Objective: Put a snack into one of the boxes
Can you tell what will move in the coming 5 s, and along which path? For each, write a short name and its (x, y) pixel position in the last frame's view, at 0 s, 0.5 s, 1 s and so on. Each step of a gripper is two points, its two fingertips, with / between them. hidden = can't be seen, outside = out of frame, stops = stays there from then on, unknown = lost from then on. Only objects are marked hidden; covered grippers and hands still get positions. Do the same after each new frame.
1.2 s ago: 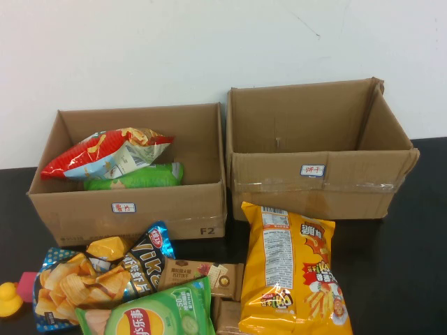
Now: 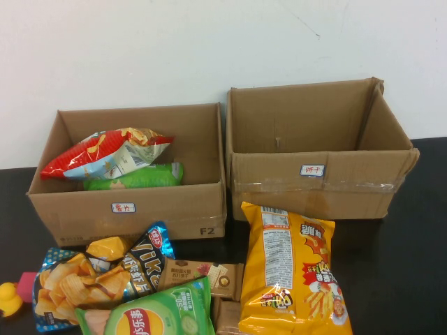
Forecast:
green Lay's chip bag: (148, 320) (148, 320) (148, 320) (148, 319) (150, 308) (158, 272) (177, 201) (197, 130) (198, 127) (194, 141) (194, 141)
red and light blue snack bag: (107, 154) (107, 154) (107, 154) (107, 154) (107, 154) (107, 154) (108, 151) (109, 149) (108, 147) stops
robot's left gripper: outside (21, 294)/(21, 294) (56, 328)/outside (138, 323)/outside (127, 327)/outside (120, 259)/(135, 272) (147, 80)/(168, 88) (169, 118)/(187, 120) (153, 85)/(178, 85) (113, 64)/(114, 64) (52, 220)/(52, 220)

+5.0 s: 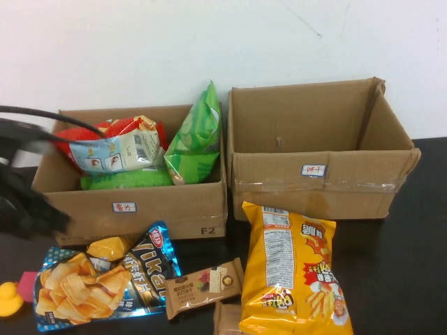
brown cracker packet: (204, 288) (204, 288) (206, 287) (207, 286) (211, 260) (223, 215) (260, 162) (282, 130) hidden hidden hidden
robot's left gripper: (52, 220)/(52, 220) (184, 277)/(184, 278) (193, 283)/(209, 324) (200, 270)/(216, 310) (196, 293)/(210, 316) (208, 188)/(232, 207) (248, 92)/(274, 105) (277, 108)/(295, 118) (235, 141)/(235, 142) (150, 247)/(150, 247) (43, 244)/(43, 244)

